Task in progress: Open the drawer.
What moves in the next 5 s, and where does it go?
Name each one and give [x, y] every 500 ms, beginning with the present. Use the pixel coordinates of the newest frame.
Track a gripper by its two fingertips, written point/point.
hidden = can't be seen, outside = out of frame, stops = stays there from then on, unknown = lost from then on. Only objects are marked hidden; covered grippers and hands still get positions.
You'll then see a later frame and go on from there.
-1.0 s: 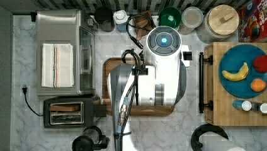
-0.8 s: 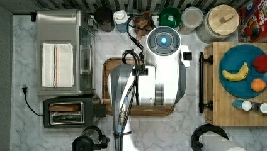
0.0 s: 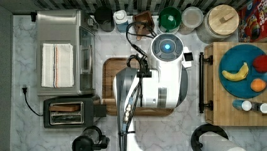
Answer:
gripper: [168, 77]/[151, 64] [173, 88]/[153, 82] [189, 95]/[169, 91] [208, 88]/[187, 85] [216, 81]/[195, 81] [217, 77]/[196, 77] [215, 84]/[195, 84] [208, 90]/[190, 90] [208, 93]/[190, 93] [207, 84]/[190, 84] [205, 81]/[188, 81]

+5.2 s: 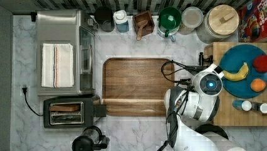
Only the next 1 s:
wooden drawer with black handle: [231, 83] [229, 83] [220, 83]
gripper: [206, 82]/[188, 80] [204, 80]/[187, 77] [194, 76]/[177, 72]

